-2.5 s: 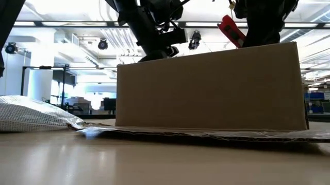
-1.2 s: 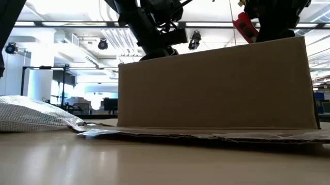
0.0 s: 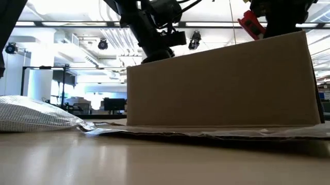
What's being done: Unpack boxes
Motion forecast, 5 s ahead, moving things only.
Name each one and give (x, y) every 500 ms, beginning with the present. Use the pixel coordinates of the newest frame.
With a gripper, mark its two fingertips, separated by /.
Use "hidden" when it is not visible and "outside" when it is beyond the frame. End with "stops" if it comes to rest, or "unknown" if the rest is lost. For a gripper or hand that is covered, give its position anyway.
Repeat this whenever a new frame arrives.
brown cardboard box: (228, 92) (228, 94) (206, 92) (195, 96) (182, 97) (176, 100) stops
red utility knife: (258, 33) (260, 34) (241, 30) (225, 39) (209, 33) (205, 14) (207, 3) (202, 10) (192, 15) (188, 14) (188, 13)
robot's left gripper: (174, 91)/(174, 91) (185, 66)/(185, 66) (197, 50)/(197, 50) (193, 50)/(193, 50) (172, 72)/(171, 70) (149, 89)/(148, 88) (150, 85)/(149, 84) (151, 84)/(150, 83) (154, 82)/(153, 81) stops
robot's right gripper: (268, 52)/(268, 53) (268, 55)/(268, 56) (241, 48)/(241, 49) (220, 56)/(220, 56) (197, 45)/(197, 46) (197, 26)/(197, 26) outside (195, 25)/(194, 24) (173, 7)/(172, 6) (182, 30)/(182, 29) (178, 13)/(177, 12)

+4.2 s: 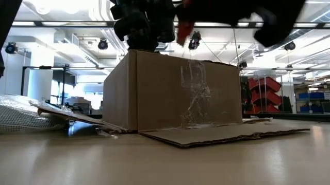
brown cardboard box: (174, 100) (174, 100) (173, 100) (173, 100) (173, 100) (172, 100) (159, 100) (155, 99) (158, 98) (163, 98) (163, 98)
red utility knife: (189, 15) (188, 14) (189, 15) (191, 19) (193, 22) (198, 25) (206, 27) (213, 29) (220, 24) (229, 26) (247, 40)
robot's left gripper: (155, 81)/(155, 81) (154, 82)/(153, 81) (153, 82)/(153, 81) (153, 82)/(153, 81) (153, 82)/(152, 81) (152, 82)/(151, 82) (146, 83)/(146, 83) (153, 80)/(153, 80) (156, 70)/(156, 70) (165, 68)/(165, 68) (182, 54)/(182, 54)
robot's right gripper: (176, 15)/(175, 14) (182, 21)/(181, 19) (177, 24)/(176, 22) (175, 27)/(175, 25) (174, 41)/(173, 40) (180, 55)/(179, 54) (188, 65)/(187, 64) (199, 56)/(199, 56) (210, 28)/(210, 28) (218, 36)/(218, 37) (236, 45)/(237, 46)

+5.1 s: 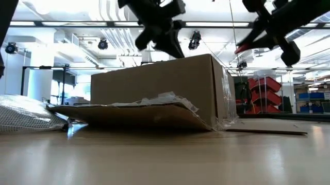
brown cardboard box: (163, 98) (163, 98) (161, 94) (158, 91) (156, 90) (155, 90) (155, 94) (156, 99) stops
red utility knife: (251, 42) (251, 61) (244, 58) (237, 55) (234, 54) (233, 55) (232, 56) (232, 57) (231, 58) stops
robot's left gripper: (182, 58)/(182, 58) (181, 71)/(181, 71) (176, 72)/(176, 72) (177, 72)/(177, 72) (185, 68)/(185, 68) (182, 68)/(182, 68) (187, 61)/(182, 67) (192, 72)/(190, 79) (193, 80)/(193, 82) (195, 76)/(195, 76) (192, 76)/(192, 76)
robot's right gripper: (239, 50)/(240, 50) (238, 70)/(239, 70) (232, 67)/(233, 68) (224, 61)/(225, 62) (222, 59)/(222, 60) (220, 61)/(220, 62) (220, 62)/(221, 63) (220, 63)/(220, 64) (220, 64)/(221, 65) (220, 65)/(220, 66) (216, 63)/(217, 64)

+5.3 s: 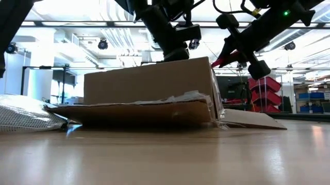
brown cardboard box: (154, 96) (153, 95) (151, 88) (156, 91) (156, 90) (152, 93) (145, 96) (149, 94) (165, 92) (184, 92) (191, 91)
red utility knife: (228, 58) (227, 57) (220, 46) (232, 38) (232, 45) (224, 52) (218, 58) (223, 56) (234, 56) (242, 55) (243, 45)
white mesh zipper pouch: (28, 115) (28, 115) (28, 112) (28, 113) (28, 114) (28, 114) (27, 112) (26, 109) stops
robot's left gripper: (191, 77)/(191, 77) (190, 77)/(190, 77) (189, 64)/(189, 64) (185, 65)/(185, 65) (184, 63)/(184, 63) (186, 62)/(186, 62) (184, 64)/(184, 64) (181, 64)/(181, 64) (182, 65)/(182, 65) (189, 56)/(189, 56) (189, 54)/(189, 54)
robot's right gripper: (215, 62)/(216, 63) (214, 60)/(215, 61) (205, 55)/(205, 57) (217, 48)/(217, 49) (222, 52)/(223, 52) (211, 57)/(211, 58) (203, 66)/(204, 67) (203, 55)/(204, 56) (212, 42)/(212, 43) (232, 65)/(233, 66) (235, 46)/(236, 47)

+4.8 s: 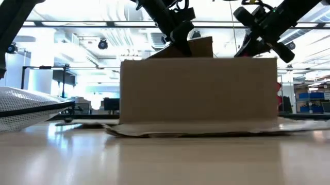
brown cardboard box: (198, 94) (179, 86) (179, 85) (186, 92) (194, 99) (195, 99) (192, 99) (192, 99) (195, 98) (218, 98) (225, 98)
red utility knife: (243, 55) (242, 28) (231, 18) (239, 40) (247, 60) (253, 56) (252, 55) (253, 54) (252, 65) hidden (239, 38)
robot's left gripper: (189, 55)/(189, 55) (187, 56)/(187, 56) (186, 57)/(186, 57) (187, 46)/(191, 44) (162, 54)/(166, 53) (142, 79)/(147, 73) (146, 70)/(149, 59) (135, 76)/(139, 72) (134, 86)/(137, 76) (155, 69)/(152, 51) (177, 40)/(174, 20)
robot's right gripper: (238, 61)/(239, 62) (231, 31)/(232, 32) (216, 28)/(216, 30) (235, 69)/(236, 70) (241, 73)/(242, 73) (245, 69)/(246, 69) (246, 67)/(247, 68) (247, 62)/(248, 63) (246, 79)/(247, 80) (239, 78)/(240, 78) (231, 53)/(232, 53)

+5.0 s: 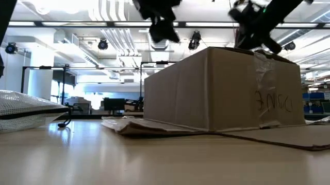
brown cardboard box: (225, 98) (225, 98) (223, 97) (217, 96) (210, 95) (229, 94) (247, 94) (247, 94) (238, 94) (209, 96) (188, 97)
red utility knife: (239, 40) (251, 21) (260, 18) (260, 31) (260, 43) (249, 50) (255, 44) (282, 36) (293, 42) (274, 58) (255, 65)
robot's left gripper: (175, 42)/(172, 22) (191, 35)/(186, 33) (181, 61)/(182, 59) (174, 81)/(175, 77) (164, 82)/(165, 76) (163, 72)/(163, 62) (168, 64)/(167, 56) (186, 54)/(186, 46) (188, 60)/(187, 52) (186, 58)/(185, 49) (186, 57)/(186, 48)
robot's right gripper: (232, 56)/(232, 56) (239, 26)/(240, 27) (259, 13)/(259, 14) (289, 55)/(290, 56) (272, 65)/(272, 65) (244, 67)/(245, 67) (249, 57)/(250, 57) (298, 53)/(299, 53) outside (299, 81)/(300, 81) (252, 79)/(253, 79)

